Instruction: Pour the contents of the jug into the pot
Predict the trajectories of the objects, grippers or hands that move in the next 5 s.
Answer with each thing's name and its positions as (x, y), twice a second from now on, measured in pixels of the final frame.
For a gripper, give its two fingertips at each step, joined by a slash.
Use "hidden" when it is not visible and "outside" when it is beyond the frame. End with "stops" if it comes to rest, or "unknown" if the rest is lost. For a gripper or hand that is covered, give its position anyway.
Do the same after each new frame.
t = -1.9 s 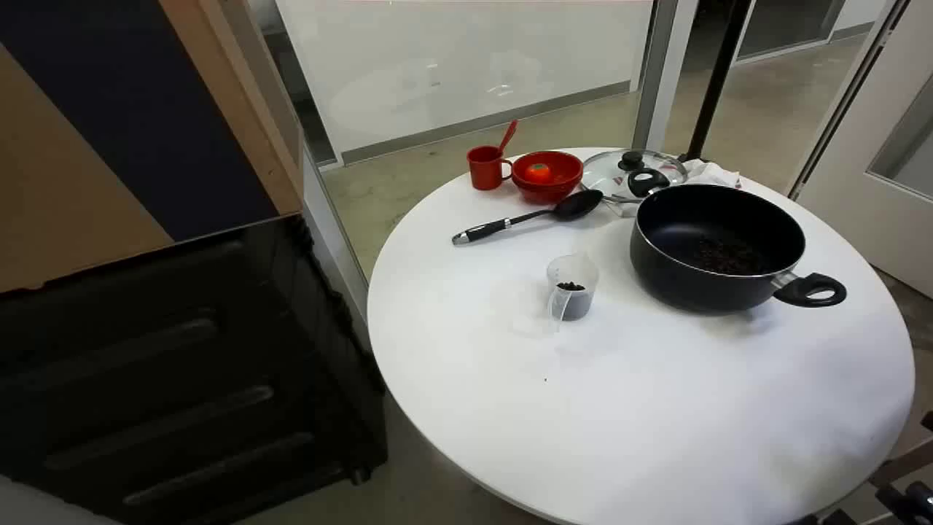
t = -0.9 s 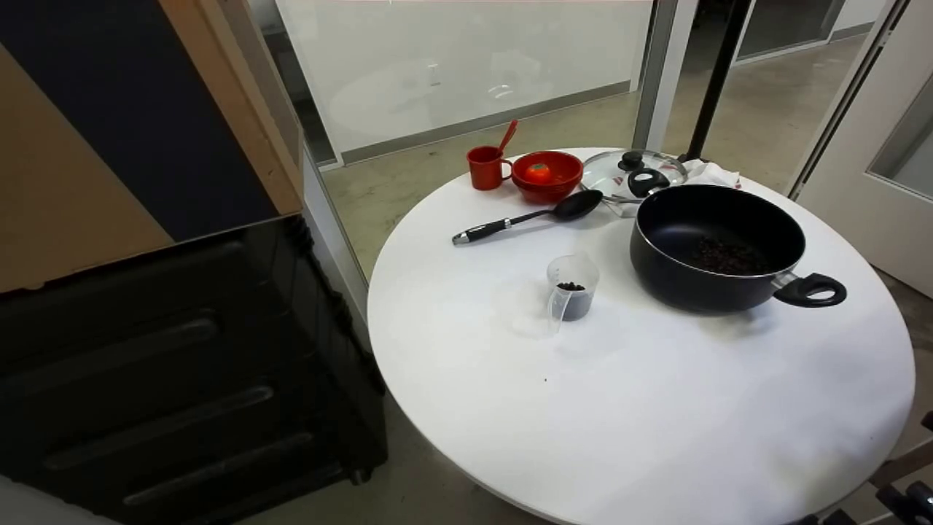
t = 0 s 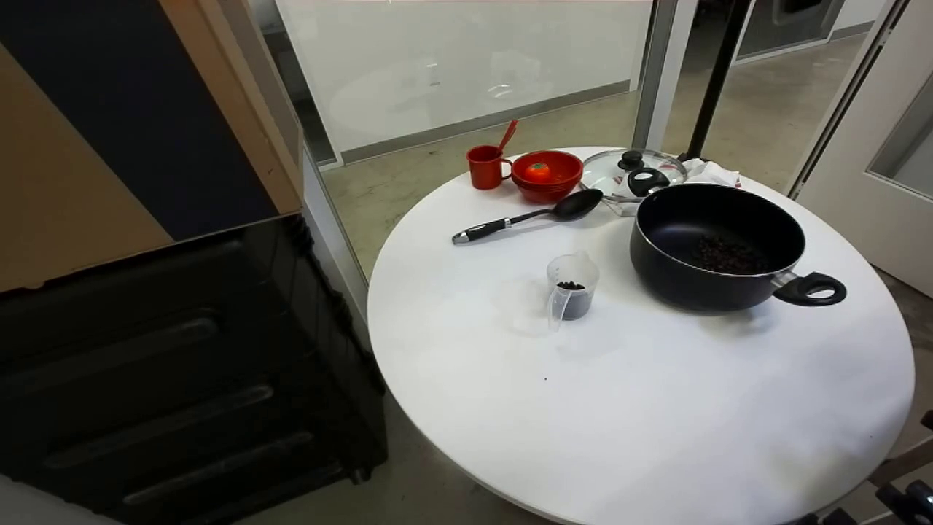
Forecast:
gripper: outside/(782, 15) (698, 15)/(773, 31) (635, 69)/(742, 60) (613, 170)/(705, 164) (529, 199)/(605, 203) (539, 209)/(615, 213) (526, 247)/(594, 254) (522, 255)/(582, 260) (531, 269)/(588, 274) (551, 275)/(606, 280) (549, 287)/(604, 292)

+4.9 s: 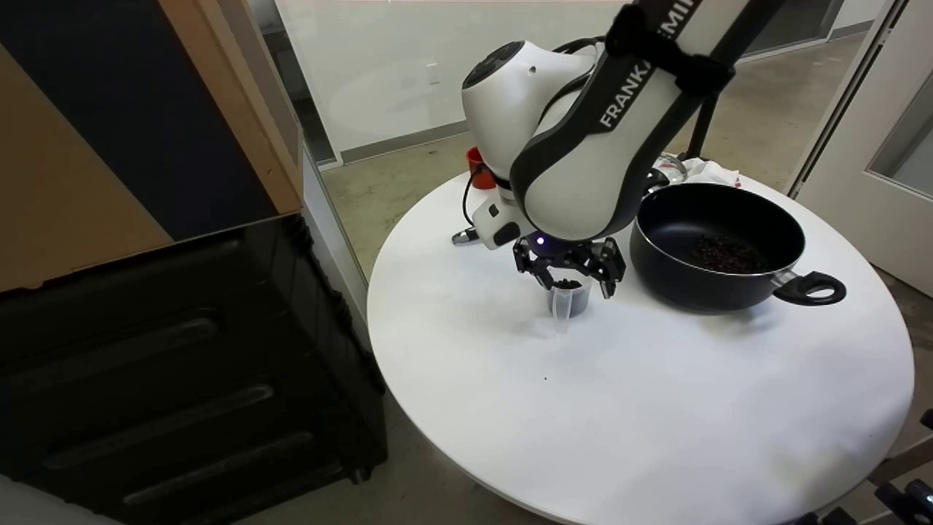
clear plastic measuring jug: (570, 286) (580, 283) (581, 283) (582, 283) (582, 283) (578, 283) (569, 242) (585, 183) (631, 174) (685, 199) (714, 209)
gripper: (551, 285)/(606, 291) (543, 287)/(598, 292) (533, 278)/(587, 284) (544, 288)/(596, 293) (563, 294)/(594, 297) (567, 292)/(582, 294) (549, 261)/(563, 264) (556, 166)/(570, 169) (604, 158)/(617, 160) (665, 180)/(682, 181) (704, 189)/(724, 190)

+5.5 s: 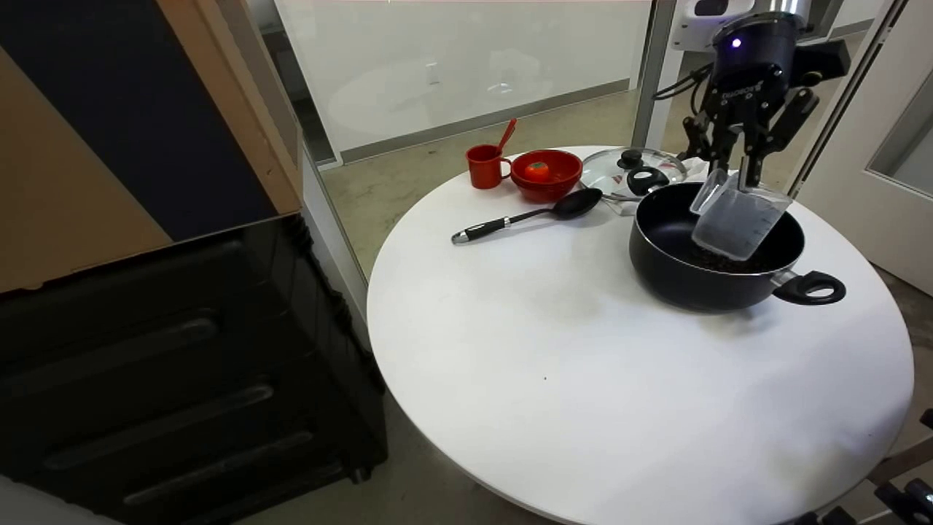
clear plastic measuring jug: (739, 216) (751, 189) (750, 164) (742, 134) (761, 92) (760, 62) (739, 48) (738, 34) (736, 20) (705, 44) (671, 83)
gripper: (722, 193)/(745, 191) (744, 158)/(767, 152) (735, 140)/(756, 134) (735, 94)/(759, 88) (774, 39)/(802, 33) (762, 26)/(790, 20) (742, 10)/(768, 2) outside outside (696, 24)/(716, 9) (656, 68)/(670, 52)

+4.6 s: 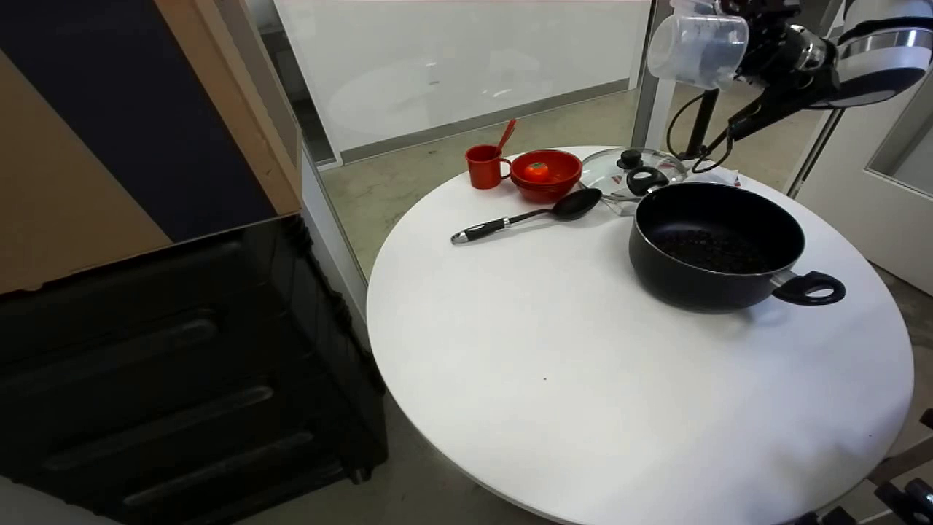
clear plastic measuring jug: (698, 48) (665, 90) (645, 111) (615, 124) (574, 166) (555, 221) (563, 267) (563, 251) (548, 230) (553, 219) (579, 229)
gripper: (690, 31)/(708, 15) (650, 75)/(663, 60) (631, 91)/(639, 77) (597, 102)/(601, 92) (550, 144)/(551, 139) (527, 210)/(529, 211) (540, 264)/(545, 269) (543, 255)/(549, 262) (526, 239)/(533, 248) (520, 222)/(526, 231) (550, 229)/(556, 235)

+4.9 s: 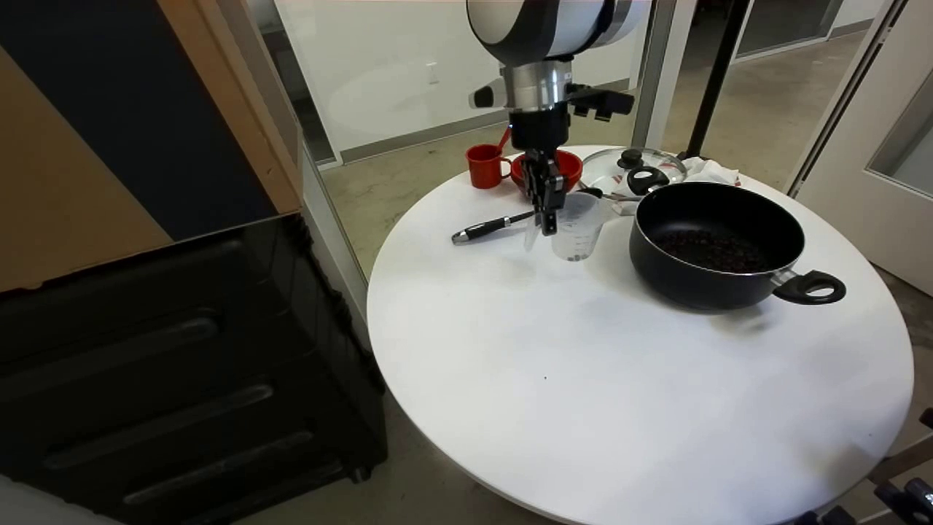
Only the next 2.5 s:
clear plastic measuring jug: (576, 227) (600, 242) (606, 264) (606, 277) stops
gripper: (545, 227)/(551, 233) (570, 245)/(576, 250) (578, 265)/(585, 270) (580, 277)/(588, 282) (576, 273)/(590, 282) (556, 250)/(582, 265)

